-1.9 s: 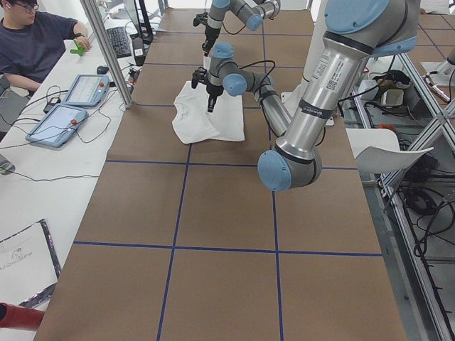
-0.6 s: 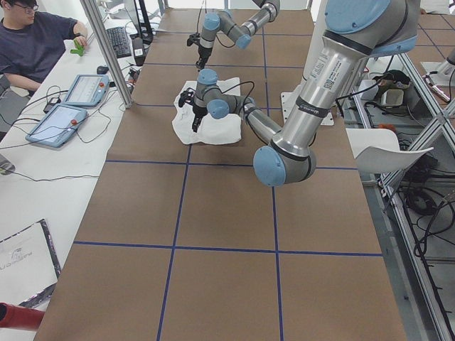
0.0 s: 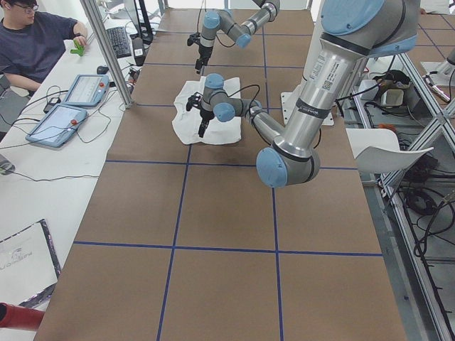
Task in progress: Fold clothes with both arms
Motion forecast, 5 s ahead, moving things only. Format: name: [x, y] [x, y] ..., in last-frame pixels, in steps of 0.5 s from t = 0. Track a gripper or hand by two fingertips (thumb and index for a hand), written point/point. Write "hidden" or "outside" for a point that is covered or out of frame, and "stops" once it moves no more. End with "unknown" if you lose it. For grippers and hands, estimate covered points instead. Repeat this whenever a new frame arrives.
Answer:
person's hand: [78, 43]/[84, 48] [78, 42]/[83, 48] [77, 41]/[83, 47] [76, 41]/[81, 45] [74, 40]/[79, 43] [72, 39]/[77, 42] stops
robot's left gripper: [201, 136]/[207, 125] [202, 144]/[207, 133] [184, 141]/[189, 130] [173, 142]/[177, 131] [165, 136]/[170, 125] [185, 133]/[191, 119] [214, 138]/[219, 124] [225, 140]/[228, 125] [230, 141]/[232, 127] [234, 144]/[236, 131] [237, 143]/[238, 133]

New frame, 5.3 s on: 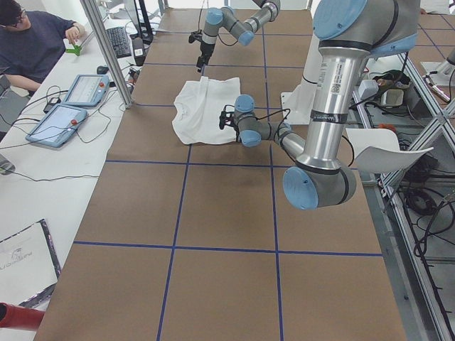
white t-shirt: [208, 112] [204, 116] [201, 120] [192, 126] [182, 130] [182, 131] [182, 132] [182, 132] [182, 132] [186, 130] [194, 125]
robot's left gripper: [238, 140]/[239, 134] [241, 134]/[241, 133] [213, 146]/[213, 145] [164, 152]/[164, 152] [141, 151]/[146, 147] [147, 151]/[159, 140] [150, 151]/[161, 139] [152, 152]/[164, 140] stops
robot's right gripper: [200, 72]/[206, 64] [200, 72]/[206, 65] [201, 73]/[207, 66] [202, 74]/[208, 67] [202, 77]/[208, 70] [199, 92]/[207, 86] [207, 101]/[217, 95] [210, 102]/[219, 97] [211, 103]/[220, 97] [213, 103]/[220, 99] [215, 102]/[217, 101]

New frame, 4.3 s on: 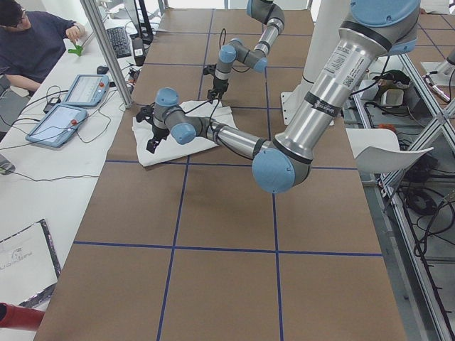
white t-shirt: [182, 132] [191, 127] [199, 122] [208, 117] [218, 110] stops
robot's right gripper: [211, 103]/[220, 98] [214, 103]/[218, 100] [217, 100]/[218, 100] [235, 90]/[236, 89] [251, 85]/[252, 84] [245, 82]/[248, 75] [222, 84]/[227, 73] [205, 99]/[211, 89] [200, 106]/[206, 95] [196, 104]/[201, 92] [194, 103]/[198, 90]

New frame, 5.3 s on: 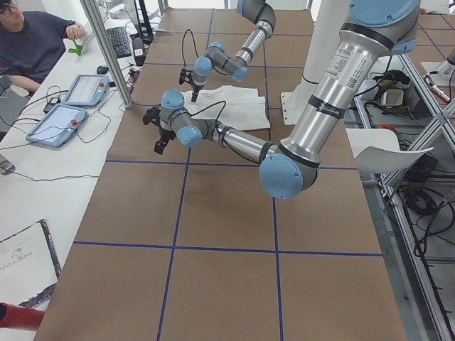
robot's left gripper: [161, 153]/[172, 140] [161, 153]/[172, 140] [161, 153]/[172, 140] [161, 153]/[172, 140] [161, 153]/[172, 140] [161, 153]/[172, 140] [161, 153]/[172, 140] [164, 149]/[174, 135] [197, 136]/[203, 121] [236, 129]/[239, 113] [261, 131]/[260, 116]
robot's right gripper: [194, 99]/[197, 86] [196, 83]/[195, 68] [199, 78]/[198, 64] [213, 90]/[214, 77] [227, 99]/[228, 86] [233, 98]/[234, 85] [244, 83]/[243, 69] [246, 79]/[245, 66] [246, 79]/[246, 69] stops

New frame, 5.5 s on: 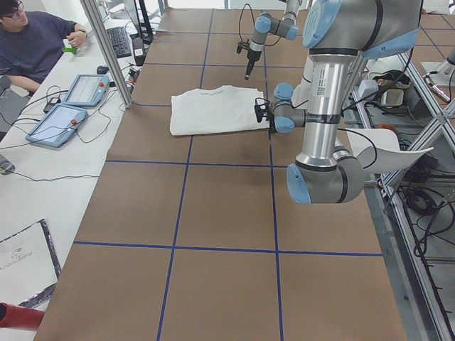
robot's left gripper: [270, 132]/[267, 120] [270, 128]/[268, 119] [267, 127]/[265, 119] [266, 128]/[264, 120] [265, 124]/[265, 124] stops
robot's right gripper: [247, 79]/[249, 71] [247, 79]/[249, 71] [247, 79]/[249, 72] [247, 79]/[250, 72] [248, 80]/[251, 72] [252, 85]/[259, 78] [253, 90]/[261, 84] [252, 93]/[260, 87] [252, 94]/[259, 89] [253, 94]/[259, 90] [254, 94]/[257, 92]

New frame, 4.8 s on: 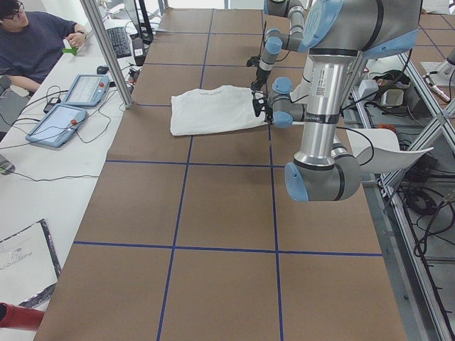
white t-shirt: [218, 111] [218, 111] [218, 110] [218, 110] [218, 110] [218, 110] [218, 110] [219, 110] [223, 108] [228, 105] [234, 103]
robot's left gripper: [266, 121]/[266, 120] [267, 120]/[267, 120] [267, 120]/[267, 120] [267, 120]/[267, 120] [267, 120]/[267, 120] [267, 119]/[267, 119] [267, 119]/[267, 119] [267, 118]/[267, 118] [269, 116]/[268, 116] [270, 114]/[270, 114] [277, 100]/[277, 99]
robot's right gripper: [253, 94]/[258, 90] [255, 93]/[255, 92] [254, 92]/[254, 91] [249, 92]/[256, 86] [250, 92]/[258, 85] [251, 93]/[259, 86] [251, 93]/[257, 88] [252, 92]/[255, 89] [252, 90]/[253, 90] [252, 85]/[253, 84] [259, 67]/[260, 67]

